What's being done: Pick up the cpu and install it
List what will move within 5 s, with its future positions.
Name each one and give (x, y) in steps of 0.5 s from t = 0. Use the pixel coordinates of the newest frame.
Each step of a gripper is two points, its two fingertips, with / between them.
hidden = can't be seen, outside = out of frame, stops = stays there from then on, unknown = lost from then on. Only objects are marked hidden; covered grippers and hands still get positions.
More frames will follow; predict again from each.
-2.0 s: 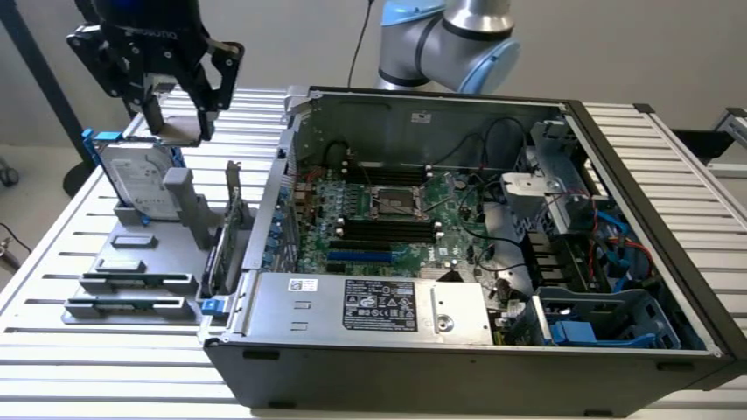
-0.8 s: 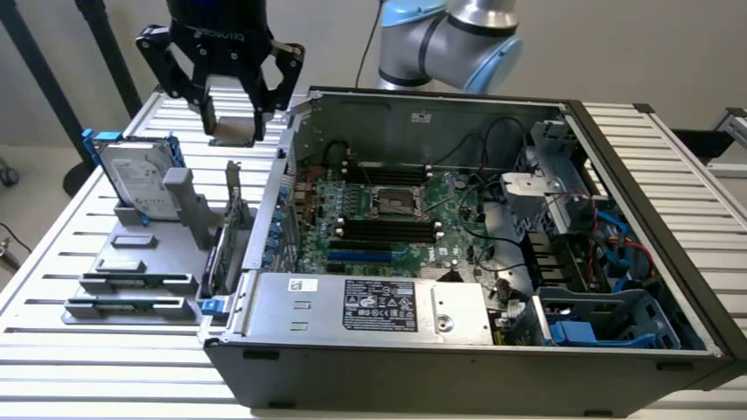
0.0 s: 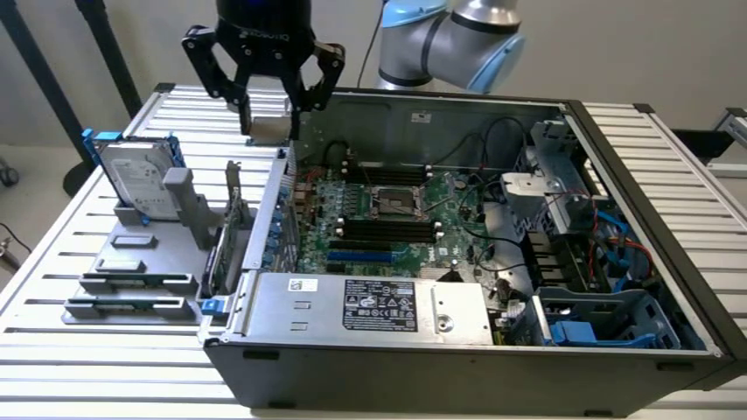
square silver CPU: (270, 132) (293, 132) (316, 132) (336, 133) (353, 133) (368, 134) (380, 135) (389, 137) (394, 140) (396, 145) (397, 149)
gripper: (292, 136)/(250, 131) (314, 136)/(273, 132) (335, 137)/(296, 133) (354, 138)/(317, 134) (371, 138)/(335, 134) (385, 138)/(350, 134) (396, 139)/(362, 135) (404, 140)/(372, 137) (409, 143)/(377, 140) (411, 148)/(380, 145) (412, 153)/(381, 150)

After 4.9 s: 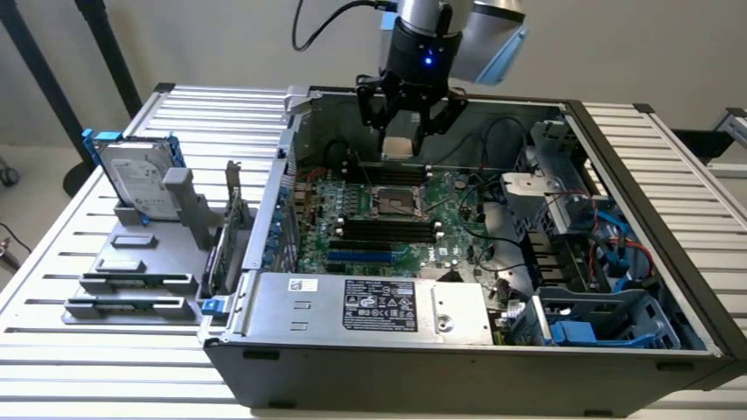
square silver CPU: (397, 148) (398, 153) (400, 159) (400, 163) (400, 167) stops
gripper: (412, 152)/(381, 149) (413, 157)/(382, 154) (414, 162)/(384, 159) (415, 167)/(385, 164) (415, 170)/(385, 167) (415, 170)/(385, 167) (415, 170)/(385, 167) (415, 170)/(385, 167) (414, 172)/(385, 167) (414, 175)/(385, 168) (414, 179)/(386, 170)

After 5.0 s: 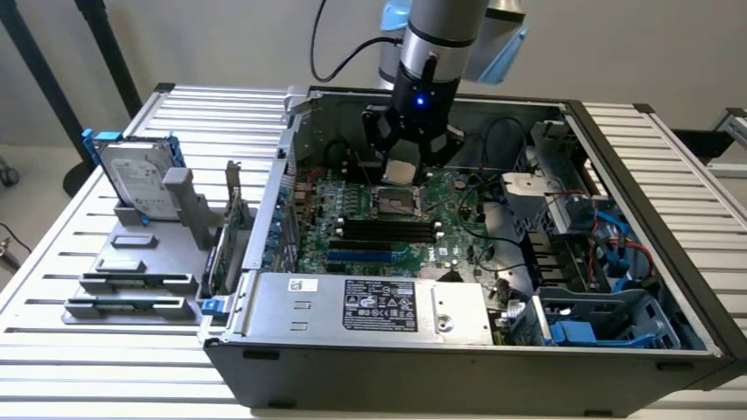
gripper: (414, 179)/(386, 170) (414, 183)/(386, 173) (413, 187)/(387, 175) (413, 190)/(388, 178) stops

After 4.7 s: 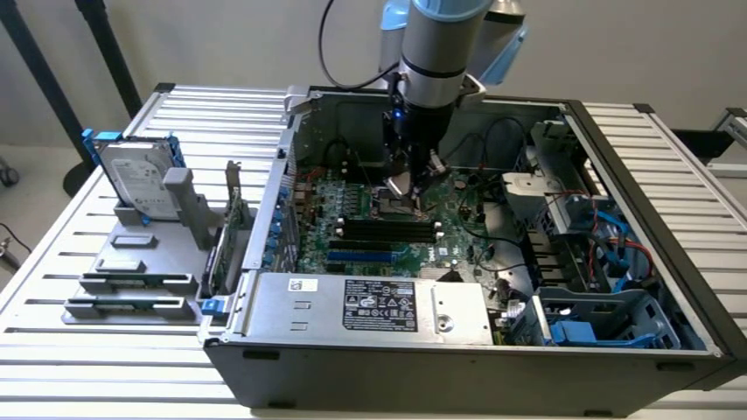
gripper: (412, 196)/(397, 176) (411, 196)/(398, 176) (411, 198)/(400, 177) (411, 200)/(402, 179) (410, 201)/(403, 179) (408, 201)/(402, 179) (404, 201)/(400, 179) (400, 201)/(397, 179) (396, 202)/(394, 181) stops

